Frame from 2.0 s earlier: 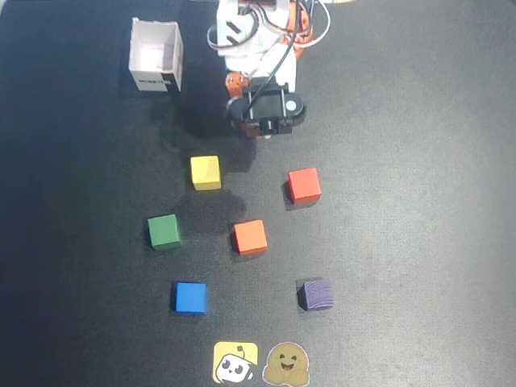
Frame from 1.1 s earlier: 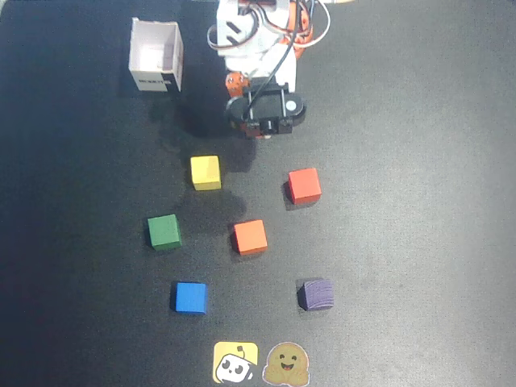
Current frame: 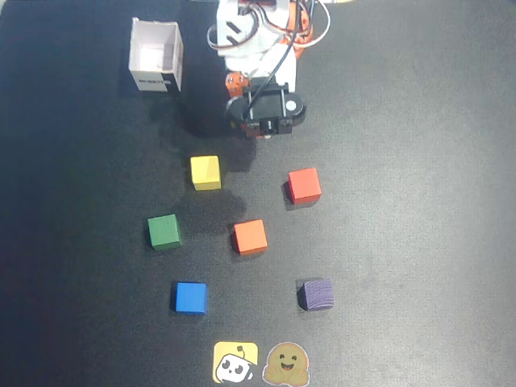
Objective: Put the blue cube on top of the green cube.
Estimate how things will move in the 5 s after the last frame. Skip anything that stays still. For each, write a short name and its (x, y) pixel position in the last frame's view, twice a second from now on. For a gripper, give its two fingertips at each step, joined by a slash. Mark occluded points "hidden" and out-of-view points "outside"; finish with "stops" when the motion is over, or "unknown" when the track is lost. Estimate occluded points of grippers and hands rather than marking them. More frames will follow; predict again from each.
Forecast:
gripper: (262, 133)/(262, 133) (262, 133)/(262, 133) (262, 133)/(262, 133) (262, 133)/(262, 133) (262, 133)/(260, 133) (260, 146)/(242, 144) (241, 205)/(213, 200) (225, 252)/(197, 246) (214, 276)/(185, 269) (214, 284)/(185, 278) (208, 293)/(181, 286)

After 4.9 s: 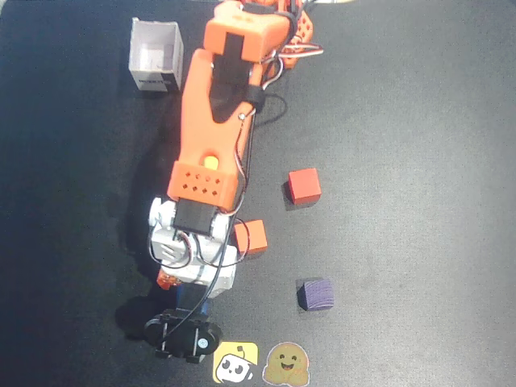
blue cube: (191, 298) (191, 298) (189, 297) (179, 282) (159, 231) (163, 223) (159, 218) stops
gripper: (208, 292)/(180, 286) (209, 291)/(191, 287) (205, 287)/(188, 283) (196, 275)/(179, 269) (179, 229)/(161, 222) (178, 219)/(160, 217) (176, 208)/(157, 206) (176, 208)/(158, 206) (176, 208)/(158, 206) (180, 210)/(163, 207) (180, 210)/(152, 205)

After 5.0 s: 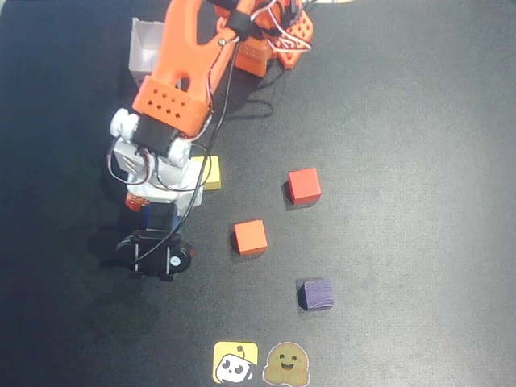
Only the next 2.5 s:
gripper: (180, 210)/(152, 205) (181, 214)/(152, 209) (175, 214)/(147, 209) (220, 182)/(220, 182) (248, 165)/(247, 165) (254, 144)/(254, 144)

